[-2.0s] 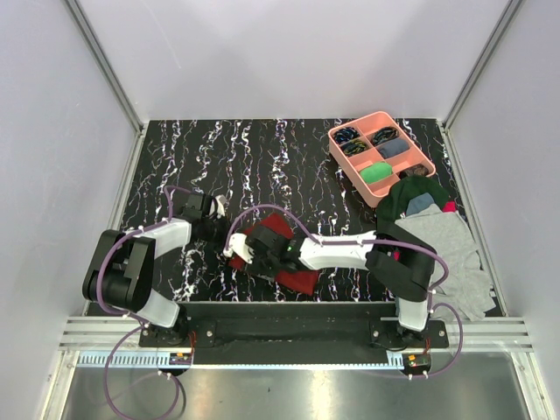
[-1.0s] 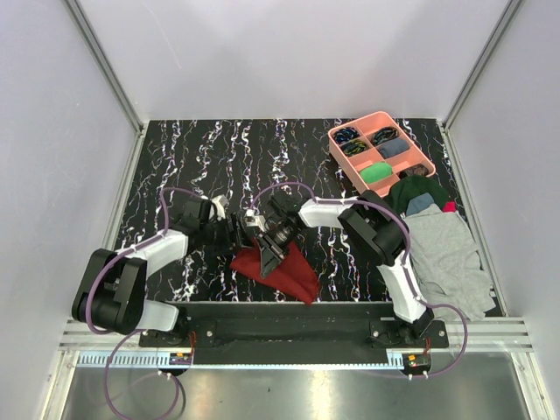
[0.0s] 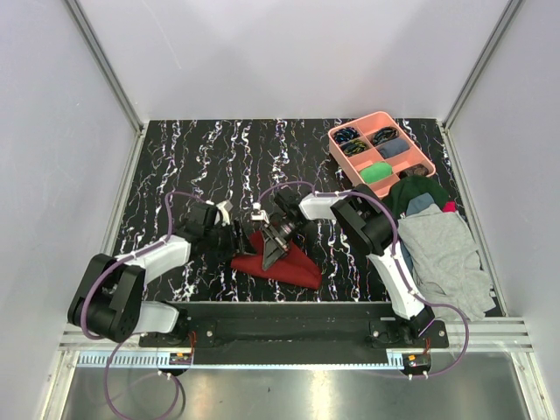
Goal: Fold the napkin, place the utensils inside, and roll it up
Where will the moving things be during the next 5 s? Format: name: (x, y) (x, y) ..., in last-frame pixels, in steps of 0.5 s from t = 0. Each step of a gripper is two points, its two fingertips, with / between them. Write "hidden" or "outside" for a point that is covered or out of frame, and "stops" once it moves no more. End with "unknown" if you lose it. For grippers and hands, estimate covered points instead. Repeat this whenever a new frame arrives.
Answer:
red cloth napkin: (277, 262) (275, 259) (276, 260) (276, 259) (279, 262) (281, 264) (280, 265) (279, 264) (278, 261) (277, 258) (275, 249)
left gripper: (240, 257)/(252, 252) (238, 261)/(247, 258) (240, 261)/(244, 258) (239, 260)/(243, 258) (235, 252)/(244, 243) (227, 248)/(242, 238) (229, 250)/(246, 242) (233, 253)/(248, 246) (234, 253)/(245, 249) (237, 252)/(242, 248) (232, 249)/(236, 246)
right gripper: (264, 270)/(272, 263) (263, 266)/(271, 259) (270, 249)/(285, 256) (264, 282)/(283, 289) (269, 275)/(283, 282) (270, 272)/(280, 275) (268, 272)/(276, 269) (268, 270)/(275, 265) (265, 263)/(278, 255) (269, 249)/(289, 245) (263, 267)/(281, 270)

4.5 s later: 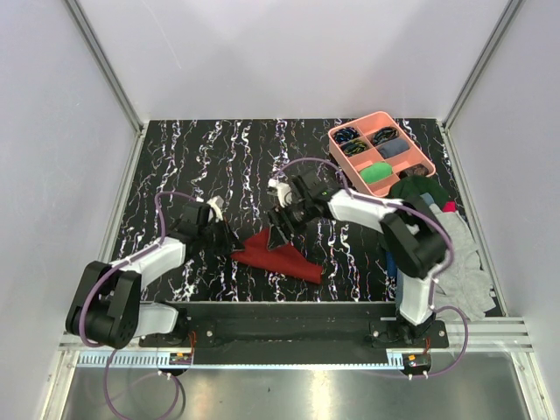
red cloth napkin: (277, 258) (275, 249) (275, 242) (279, 244) (281, 246) (281, 248) (278, 259) (276, 263) (273, 263) stops
left gripper: (237, 252)/(242, 249) (232, 249)/(237, 246) (230, 249)/(235, 245) (233, 250)/(238, 247) (235, 251)/(241, 248) (235, 252)/(241, 249) (233, 252)/(239, 249) (229, 245)/(239, 240) (222, 238)/(238, 231) (225, 241)/(240, 234) (230, 245)/(241, 240)
right gripper: (270, 249)/(289, 244) (264, 266)/(282, 269) (260, 266)/(277, 272) (265, 245)/(282, 252) (269, 249)/(287, 254) (273, 259)/(288, 260) (270, 271)/(286, 277) (271, 270)/(284, 276) (272, 266)/(284, 267) (272, 265)/(281, 261) (273, 262)/(281, 257)

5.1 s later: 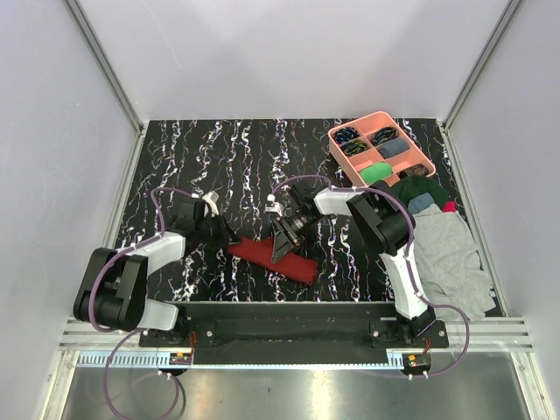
red cloth napkin: (273, 259) (274, 258) (275, 259) (273, 259) (271, 259) (273, 261) (274, 262) (274, 263) (273, 265) (272, 265) (276, 241)
left gripper: (231, 246)/(241, 241) (235, 242)/(241, 239) (234, 241)/(240, 237) (230, 237)/(242, 230) (227, 234)/(243, 225) (228, 242)/(243, 234) (229, 250)/(242, 243) (235, 250)/(241, 246) (235, 249)/(240, 246) (232, 246)/(239, 241) (227, 228)/(241, 220)
right gripper: (274, 262)/(282, 256) (272, 258)/(288, 259) (266, 271)/(284, 280) (269, 267)/(285, 269) (272, 264)/(286, 261) (272, 264)/(283, 259) (273, 264)/(282, 258) (278, 263)/(295, 261) (266, 278)/(287, 285) (268, 277)/(283, 282) (275, 251)/(284, 251)

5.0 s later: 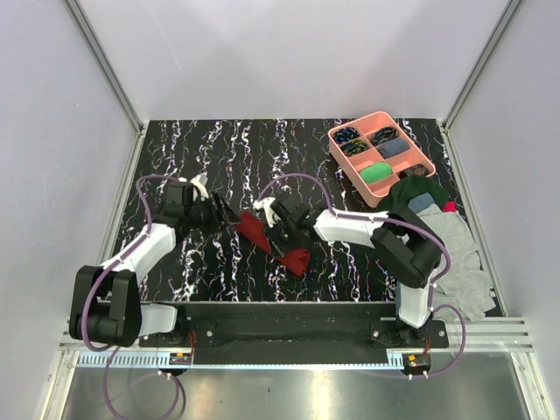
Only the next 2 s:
red cloth napkin: (274, 243) (294, 217) (313, 204) stops
left gripper: (227, 228)/(242, 220) (222, 228)/(239, 220) (216, 220)/(232, 213) (208, 222)/(226, 210) (202, 228)/(215, 206)
right gripper: (274, 254)/(283, 254) (289, 225)/(296, 226) (306, 209)/(314, 211) (311, 206)/(329, 205) (331, 222)/(347, 226)

